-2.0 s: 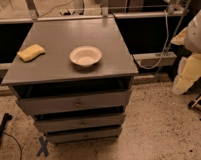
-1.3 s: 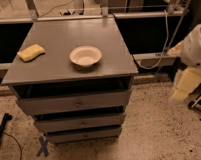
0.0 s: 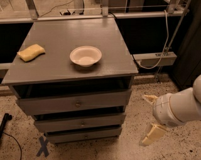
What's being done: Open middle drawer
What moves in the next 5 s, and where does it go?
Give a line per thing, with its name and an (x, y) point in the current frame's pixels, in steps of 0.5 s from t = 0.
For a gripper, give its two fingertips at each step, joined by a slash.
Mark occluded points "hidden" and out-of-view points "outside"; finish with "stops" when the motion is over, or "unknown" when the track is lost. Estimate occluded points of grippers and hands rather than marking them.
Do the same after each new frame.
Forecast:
gripper: (143, 97)/(141, 144) (136, 108)/(132, 148) (130, 114)/(126, 151) (127, 114)/(125, 151) (120, 117)/(120, 152) (117, 115)/(116, 149) (115, 113)/(112, 147) (115, 114)/(113, 146) (116, 114)/(113, 145) (113, 112)/(111, 143) (111, 111)/(109, 142)

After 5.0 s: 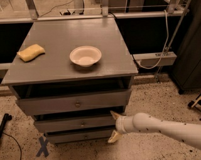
gray wooden drawer with knob: (80, 120) (80, 120) (80, 120) (80, 120) (80, 120) (80, 120) (80, 121) (80, 121) (80, 122) (80, 123) (80, 124)
gripper: (111, 111)/(109, 142) (107, 111)/(106, 141) (106, 111)/(105, 141) (105, 112)/(104, 139) (105, 112)/(103, 136) (105, 113)/(104, 138) (105, 114)/(104, 138) (105, 115)/(105, 138) (105, 116)/(104, 136) (105, 120)/(105, 131) (105, 122)/(105, 130)

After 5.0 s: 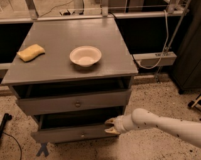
gripper: (105, 122)/(105, 130) (105, 123)/(105, 131) (105, 124)/(106, 133) (105, 125)/(106, 134) (105, 126)/(106, 134) (106, 126)/(107, 137) (108, 129)/(111, 148) (111, 120)/(114, 151) (110, 120)/(111, 147) (108, 125)/(109, 134) (106, 125)/(107, 126)

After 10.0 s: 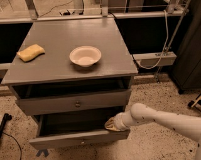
gray wooden drawer with knob: (80, 128) (80, 131) (80, 132) (80, 132) (80, 132) (80, 132) (80, 132) (80, 132) (80, 133) (80, 134) (81, 136)
gripper: (105, 125)/(105, 127) (105, 130)/(106, 133) (105, 132)/(106, 134) (105, 132)/(105, 134) (104, 132)/(105, 134) (103, 130)/(104, 132) (102, 128)/(103, 131) (102, 131)/(103, 133) (103, 133)/(104, 136) (106, 136)/(107, 138) (110, 140)/(111, 143)

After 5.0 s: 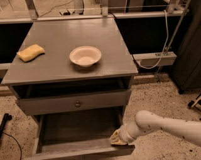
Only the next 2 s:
gripper: (110, 140)/(111, 143) (113, 135)/(114, 138) (116, 131)/(116, 134) (121, 128)/(122, 131) (120, 128)/(121, 131)

